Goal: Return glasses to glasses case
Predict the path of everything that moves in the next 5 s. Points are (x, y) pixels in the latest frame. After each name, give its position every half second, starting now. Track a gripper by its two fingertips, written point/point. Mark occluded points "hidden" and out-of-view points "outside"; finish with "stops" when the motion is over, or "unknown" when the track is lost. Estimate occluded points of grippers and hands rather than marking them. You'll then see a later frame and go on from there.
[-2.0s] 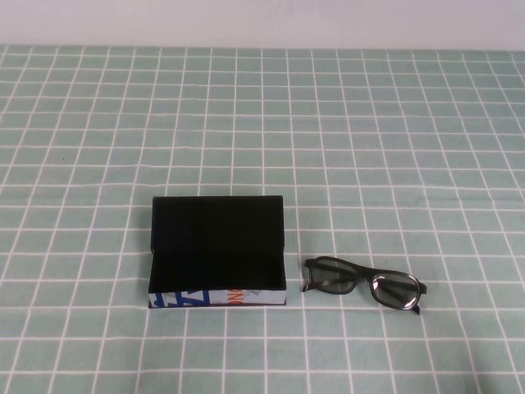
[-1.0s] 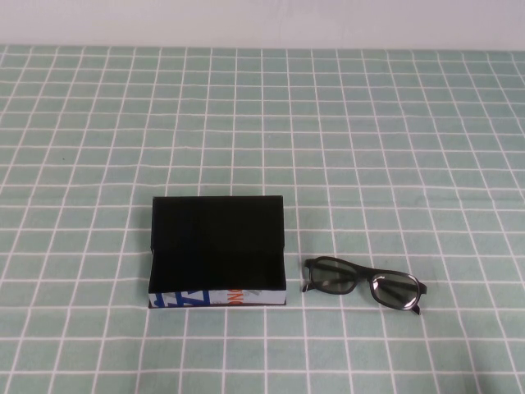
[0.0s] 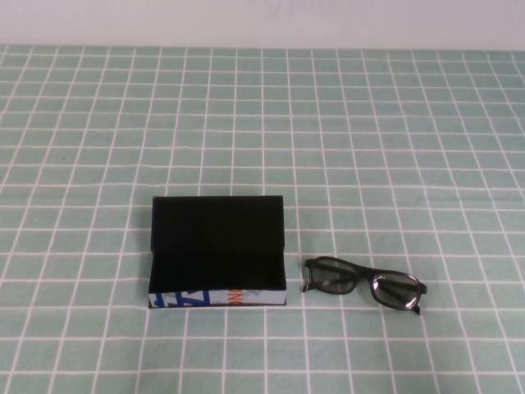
black sunglasses: (365, 283) (365, 283) (365, 283) (365, 283) (365, 283) (365, 283) (365, 283) (362, 274) (341, 231) (310, 215) (278, 200)
robot's right gripper: outside outside outside outside (439, 155)/(439, 155) (373, 248)/(375, 242) (366, 279)/(372, 259) (358, 283)/(361, 276) (339, 219)/(340, 218) (320, 152)/(320, 151) (265, 166)/(265, 165)

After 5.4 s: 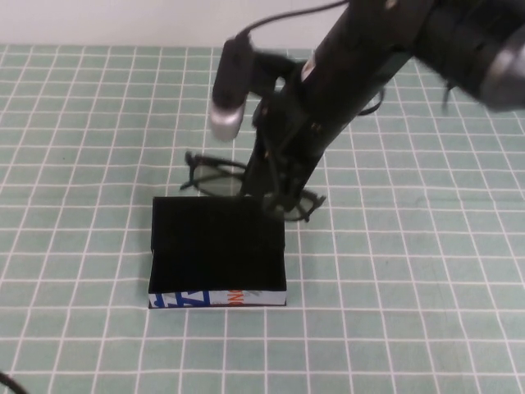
black sunglasses: (253, 187) (240, 240) (210, 263) (223, 259) (221, 266) (220, 273) (220, 272) (220, 271) (219, 267) stops
robot's left gripper: outside outside outside outside outside (1, 257)/(1, 257) (170, 293)/(170, 293) (219, 318)/(219, 318) (215, 303)/(215, 303) stops
robot's right gripper: (251, 186)/(251, 185) (238, 238)/(238, 237) (206, 260)/(206, 259) (219, 256)/(219, 254) (218, 264)/(220, 246) (215, 180)/(215, 180) (271, 117)/(271, 117) (261, 165)/(261, 165) (255, 184)/(255, 184) (250, 188)/(250, 188) (242, 190)/(242, 190)

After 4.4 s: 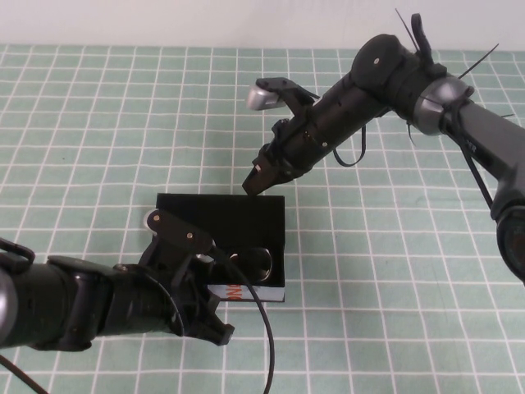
black glasses case with printed side: (219, 248) (218, 247) (218, 246) (217, 257) (217, 267) (217, 264) stops
robot's left gripper: (215, 303)/(215, 303) (215, 303)/(215, 303) (214, 303)/(214, 303) (210, 301)/(210, 301) (208, 301)/(208, 301) (221, 275)/(221, 275) outside (93, 231)/(93, 231) outside (1, 332)/(1, 332) outside
robot's right gripper: (250, 188)/(250, 188) (245, 187)/(245, 187) (228, 194)/(228, 194) (196, 220)/(196, 220) (219, 248)/(219, 248) (233, 216)/(233, 216) (253, 82)/(253, 82) (396, 215)/(396, 215) outside outside outside

